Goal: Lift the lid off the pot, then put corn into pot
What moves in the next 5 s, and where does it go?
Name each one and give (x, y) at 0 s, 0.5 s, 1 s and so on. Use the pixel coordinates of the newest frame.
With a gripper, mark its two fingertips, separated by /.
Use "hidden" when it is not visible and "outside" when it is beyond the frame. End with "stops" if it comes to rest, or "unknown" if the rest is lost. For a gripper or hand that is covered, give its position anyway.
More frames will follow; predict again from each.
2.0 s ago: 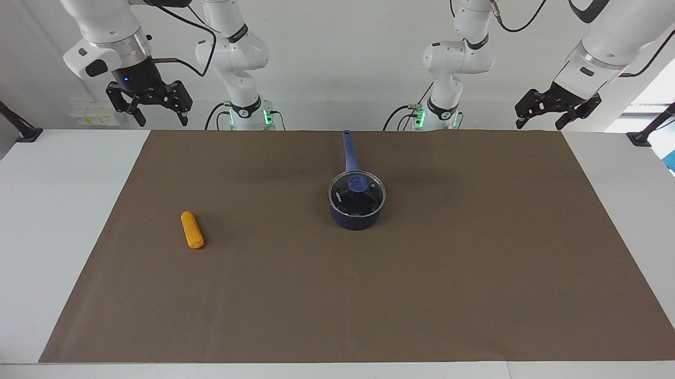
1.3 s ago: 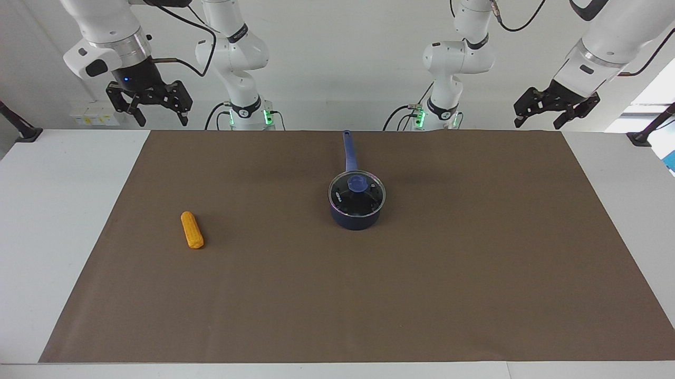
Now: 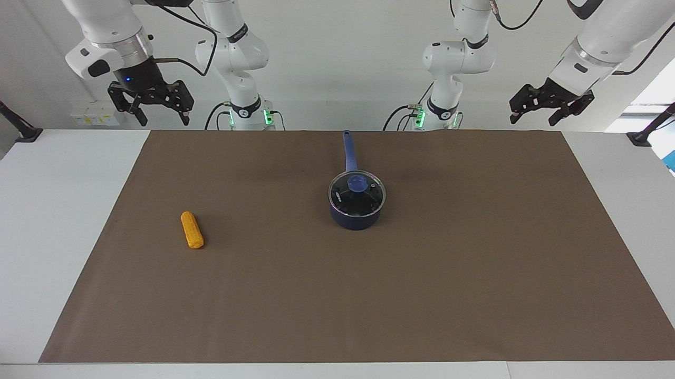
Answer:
yellow corn cob: (192, 230) (192, 230) (192, 230) (192, 230) (192, 230) (192, 231) (192, 232) (192, 232) (189, 231) (184, 221) (210, 203)
glass lid with blue knob: (356, 192) (356, 192) (356, 192) (356, 192) (356, 192) (356, 192) (356, 192) (356, 192) (357, 193) (359, 190) (390, 192)
robot's left gripper: (514, 120)/(550, 122) (494, 130)/(529, 133) (455, 146)/(489, 148) (416, 159)/(449, 160) (378, 173)/(409, 172) (348, 185)/(378, 182) (343, 187)/(372, 184) (344, 189)/(372, 186) (349, 191)/(366, 188) (353, 187)/(368, 185) (389, 192)/(402, 189)
robot's right gripper: (145, 123)/(184, 123) (152, 146)/(190, 144) (164, 212)/(198, 201) (177, 238)/(205, 222) (178, 245)/(204, 227) (188, 241)/(199, 234) (188, 241)/(199, 234) (188, 241)/(199, 234) (186, 240)/(196, 233) (180, 220)/(192, 215) (204, 200)/(217, 197)

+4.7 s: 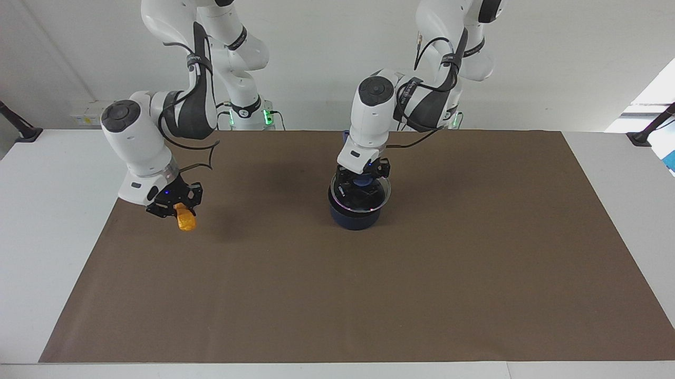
yellow corn cob: (182, 214) (234, 194) (294, 184) (347, 190) (361, 196) (358, 200) (355, 203) stops
glass lid with blue knob: (361, 188) (416, 196) (455, 204) (494, 212) (510, 225) (510, 230) stops
robot's left gripper: (365, 189)/(378, 186) (410, 196)/(424, 194) (458, 206)/(471, 204) (489, 211)/(503, 210) (506, 226)/(519, 226) (509, 232)/(522, 232) (500, 233)/(517, 234) (501, 232)/(529, 231) (486, 219)/(517, 220) (494, 182)/(526, 183) (502, 149)/(536, 151)
robot's right gripper: (185, 208)/(198, 204) (232, 197)/(246, 194) (298, 187)/(310, 186) (342, 192)/(354, 191) (354, 199)/(365, 199) (351, 203)/(362, 202) (346, 203)/(366, 202) (328, 207)/(358, 206) (264, 201)/(298, 203) (201, 161)/(240, 165) (165, 125)/(204, 129)

